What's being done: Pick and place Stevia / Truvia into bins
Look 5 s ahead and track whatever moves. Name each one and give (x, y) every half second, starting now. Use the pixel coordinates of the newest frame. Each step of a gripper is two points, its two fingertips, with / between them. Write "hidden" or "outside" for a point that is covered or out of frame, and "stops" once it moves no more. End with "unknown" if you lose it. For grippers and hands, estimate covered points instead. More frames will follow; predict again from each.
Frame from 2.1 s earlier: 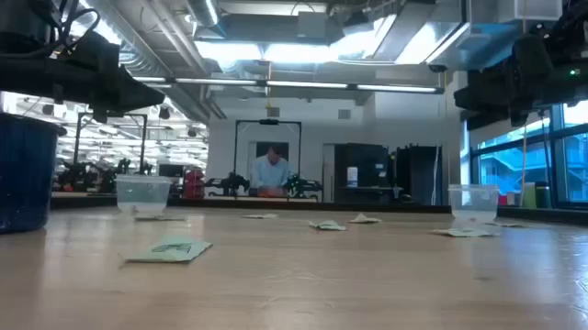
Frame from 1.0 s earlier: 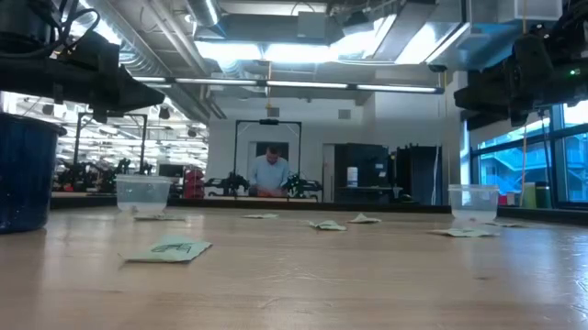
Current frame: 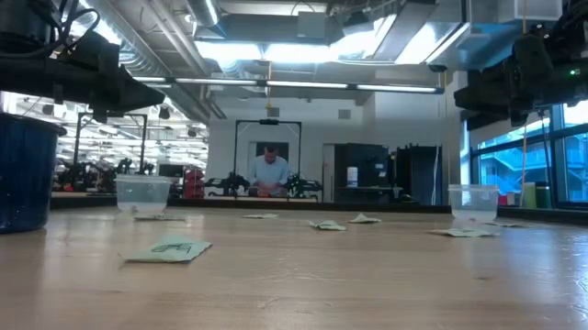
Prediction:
robot's right gripper: (453, 96)/(455, 103) (453, 96)/(455, 103) (453, 96)/(455, 102) (454, 88)/(453, 94) (441, 43)/(438, 49) (465, 91)/(458, 94) (504, 145)/(495, 142) (515, 185)/(502, 180) (515, 202)/(504, 197) (504, 198)/(495, 194) (524, 216)/(508, 213)

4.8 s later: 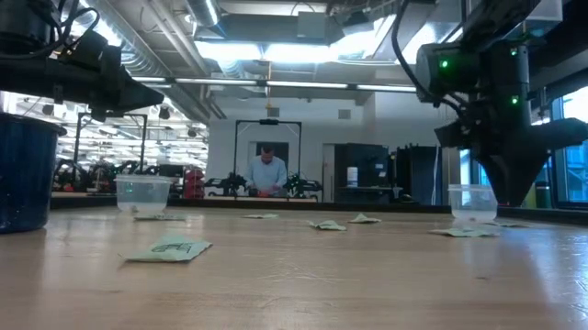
green sweetener packet: (504, 225) (504, 225) (504, 222) (492, 207) (434, 117) (464, 133) (469, 182) (471, 188) (472, 204) (473, 214) (473, 215)
robot's right gripper: (516, 206)/(503, 203) (531, 228)/(515, 223) (529, 230)/(523, 229) (501, 203)/(501, 202) (435, 115)/(435, 115) (471, 137)/(471, 137) (476, 182)/(476, 182) (476, 192)/(477, 192) (479, 192)/(482, 190) (447, 156)/(453, 154) (419, 103)/(405, 105)

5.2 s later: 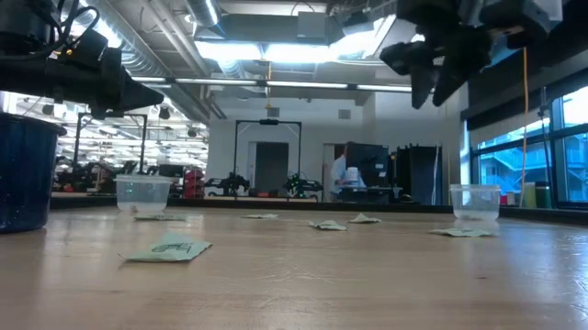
robot's right gripper: (435, 106)/(416, 108) (412, 96)/(401, 106) (400, 102)/(393, 110) (446, 134)/(421, 136) (471, 166)/(447, 161) (522, 231)/(480, 219) (526, 240)/(481, 227) (517, 240)/(474, 232) (496, 236)/(475, 232) (489, 235)/(478, 232) (491, 233)/(483, 232)

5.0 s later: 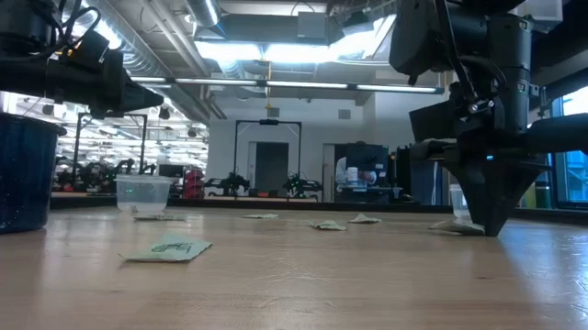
green sweetener packet: (459, 226) (457, 168) (458, 145) (469, 163) (469, 182) (469, 182) (471, 186) (481, 210) stops
robot's right gripper: (491, 233)/(483, 232) (485, 173)/(479, 173) (471, 145)/(473, 145) (480, 168)/(483, 167) (481, 183)/(484, 181) (482, 183)/(484, 181) (482, 183)/(484, 181) (481, 178)/(486, 175) (482, 132)/(487, 136) (573, 118)/(586, 119) outside

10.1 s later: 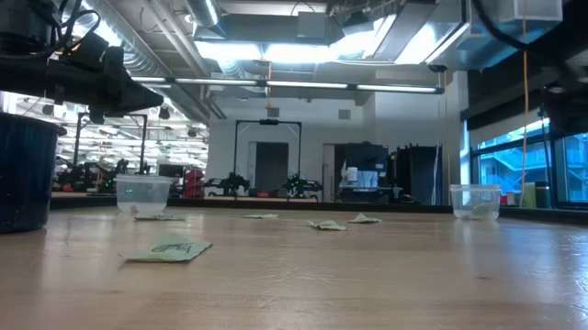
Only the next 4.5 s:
green sweetener packet: hidden (456, 144) (468, 135) (472, 152) (475, 177) (477, 183) (478, 195) (477, 211) stops
robot's left gripper: (162, 103)/(163, 101) (162, 103)/(163, 101) (162, 103)/(163, 101) (162, 103)/(163, 101) (162, 103)/(163, 101) (162, 103)/(163, 101) (162, 103)/(163, 101) (162, 103)/(163, 101) (162, 102)/(163, 101) (165, 70)/(162, 61)
robot's right gripper: outside (449, 140)/(449, 140) (470, 127)/(470, 127) (469, 146)/(469, 146) (472, 175)/(473, 175) (473, 187)/(473, 187) (471, 190)/(476, 186) (438, 141)/(449, 140) (382, 105)/(387, 110) (388, 103)/(388, 112)

